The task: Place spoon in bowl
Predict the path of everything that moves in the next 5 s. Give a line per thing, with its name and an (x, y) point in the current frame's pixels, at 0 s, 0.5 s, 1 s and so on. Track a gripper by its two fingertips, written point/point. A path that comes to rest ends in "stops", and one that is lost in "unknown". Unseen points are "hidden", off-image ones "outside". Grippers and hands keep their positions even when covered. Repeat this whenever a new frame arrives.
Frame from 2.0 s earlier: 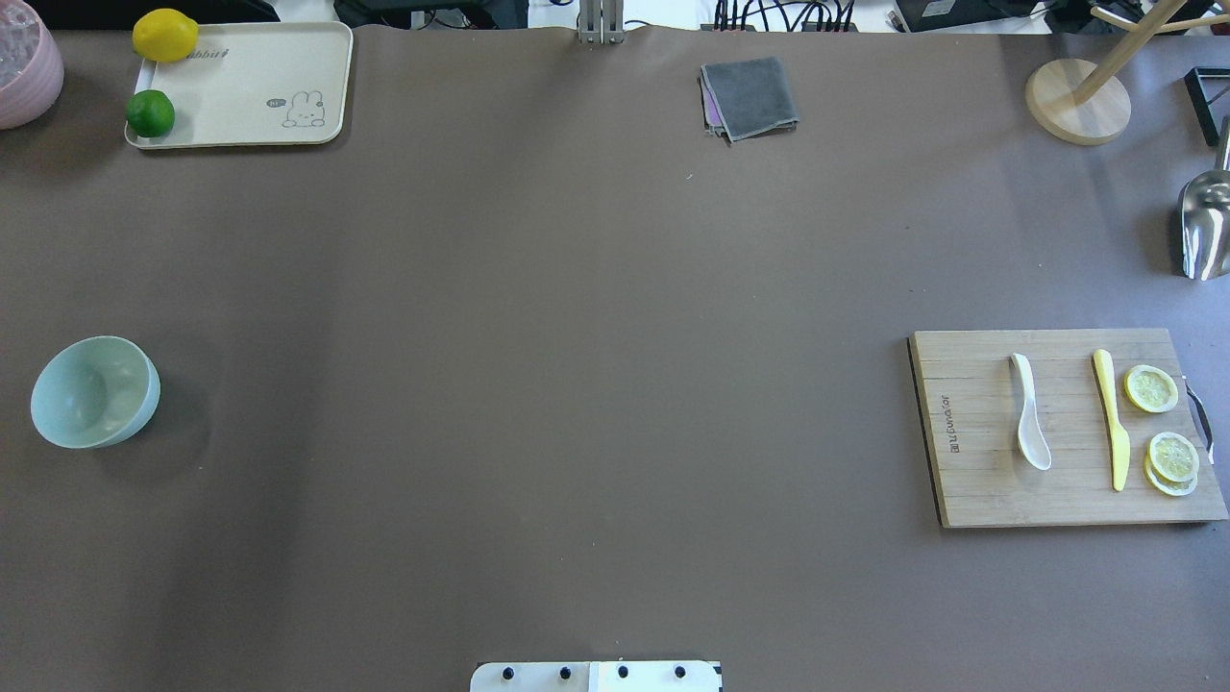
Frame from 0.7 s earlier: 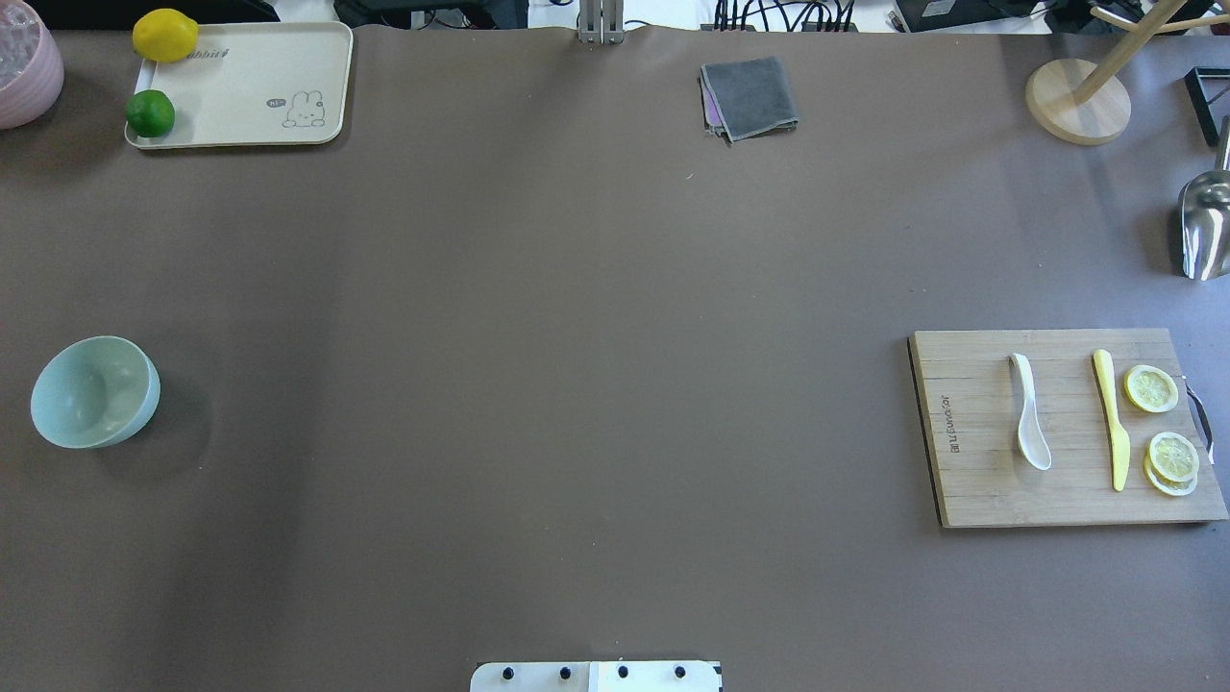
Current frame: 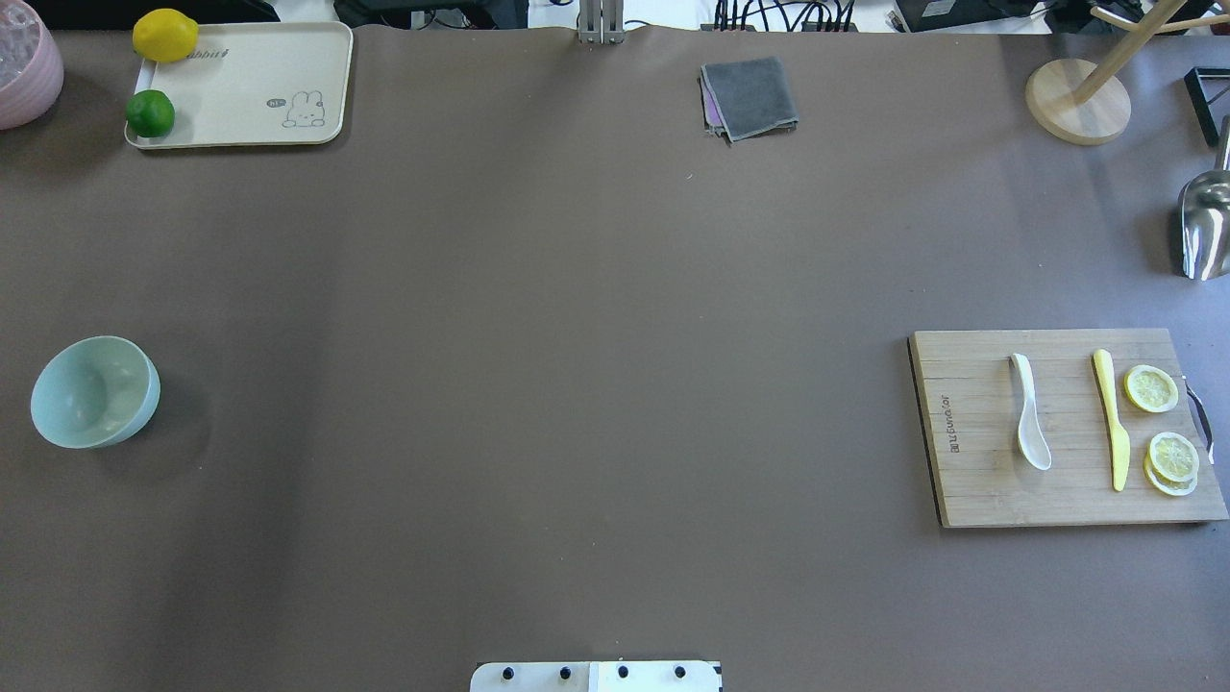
light green bowl: (94, 392) (94, 392) (94, 392) (94, 392) (94, 392) (94, 392) (94, 392) (94, 392) (94, 392) (115, 383) (189, 348)
robot's left gripper: outside outside outside outside outside outside outside outside (2, 352)/(63, 362) (42, 375)/(77, 382) (70, 375)/(73, 376)
robot's right gripper: outside outside outside outside outside outside outside (1206, 295)/outside (1182, 309)/outside (1170, 313)/(1228, 306) (1159, 307)/(1218, 301)

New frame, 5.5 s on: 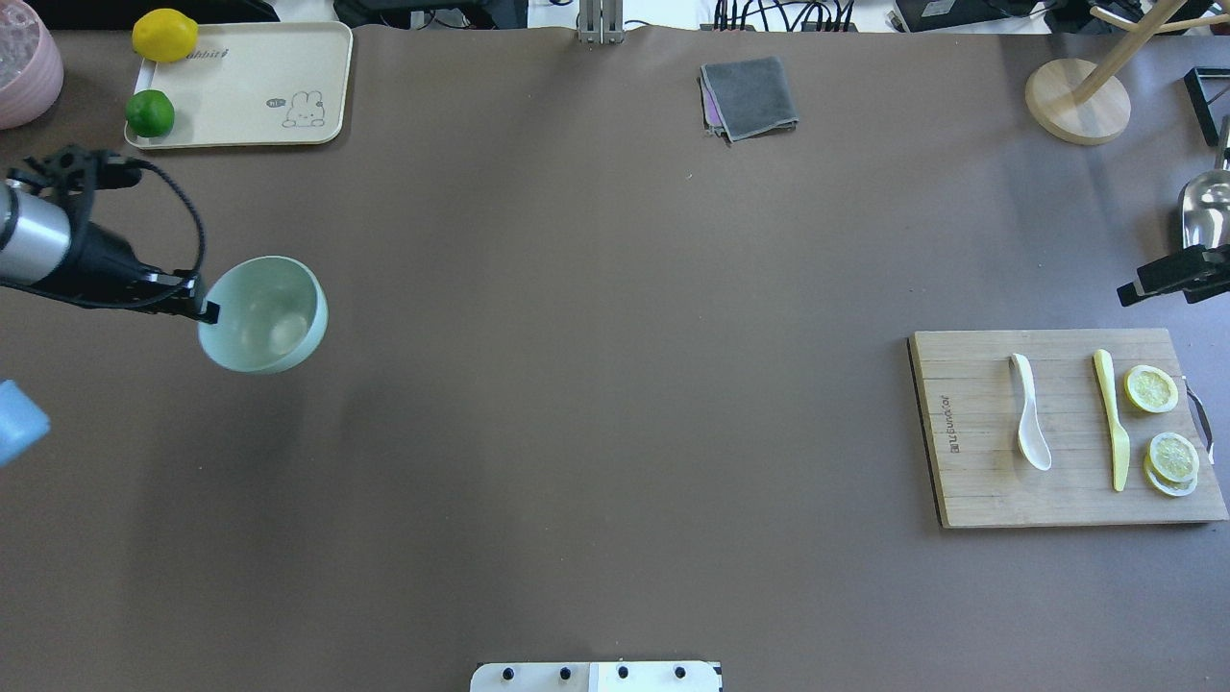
light green bowl: (261, 315) (479, 349) (586, 369) (609, 380) stops
white ceramic spoon: (1030, 415) (1030, 415) (1030, 415) (1030, 415) (1030, 415) (1030, 415) (1027, 414) (1021, 411) (956, 373) (784, 336) (661, 333)
robot's left gripper: (223, 317)/(225, 317) (470, 350)/(473, 350) (533, 376)/(535, 376) (553, 381)/(556, 381) (557, 388)/(560, 388) (552, 389)/(555, 389) (550, 390)/(555, 390) (523, 372)/(589, 367) (432, 342)/(507, 334) (277, 300)/(352, 303) (140, 256)/(217, 269)
robot's right gripper: (1120, 300)/(1180, 298) (1067, 320)/(1128, 322) (1033, 354)/(1093, 358) (1017, 370)/(1078, 376) (1005, 381)/(1064, 387) (1000, 391)/(1049, 396) (1011, 393)/(1023, 394) (1006, 391)/(1018, 392) (955, 355)/(967, 356) (781, 307)/(794, 310) (661, 302)/(673, 306)

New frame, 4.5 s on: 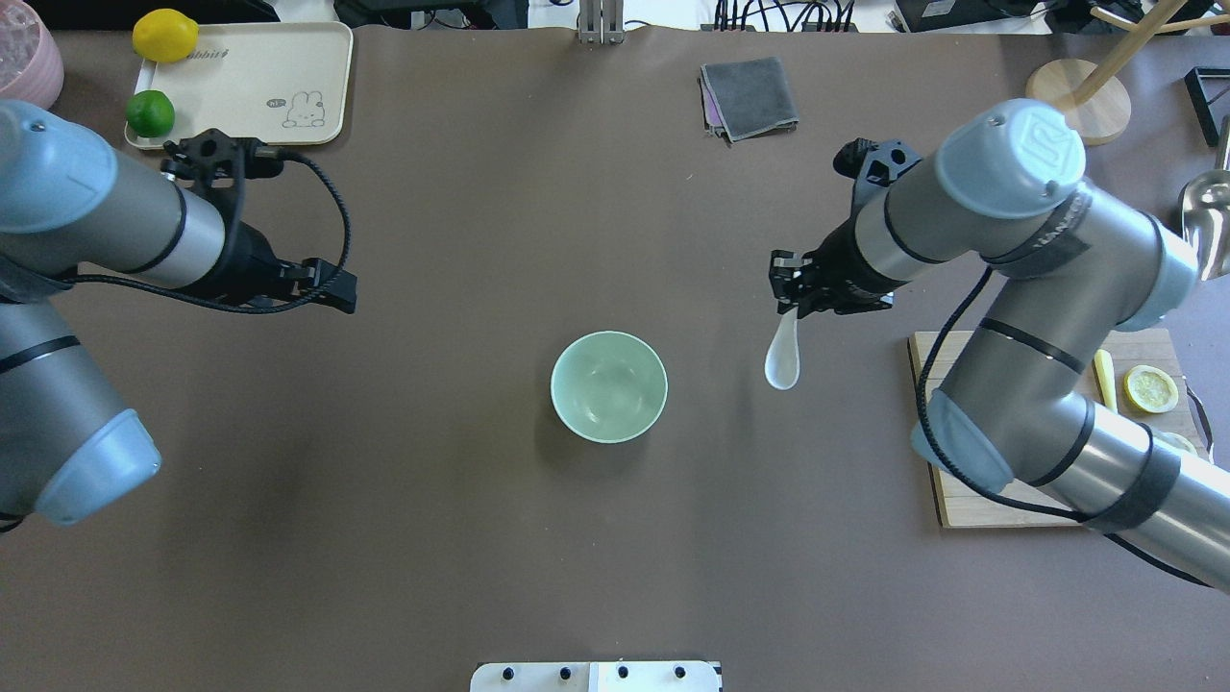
white ceramic spoon: (784, 336) (661, 333) (622, 359) (614, 372) stops
robot's left gripper: (277, 300)/(352, 303) (140, 256)/(217, 269) (124, 251)/(200, 264) (121, 251)/(198, 263) (35, 219)/(114, 238) outside outside outside outside outside outside
robot's right gripper: (781, 307)/(794, 310) (661, 302)/(673, 306) (622, 320)/(636, 324) (629, 308)/(677, 324) (792, 228)/(864, 245) (1044, 230)/(1116, 227) outside outside outside outside outside

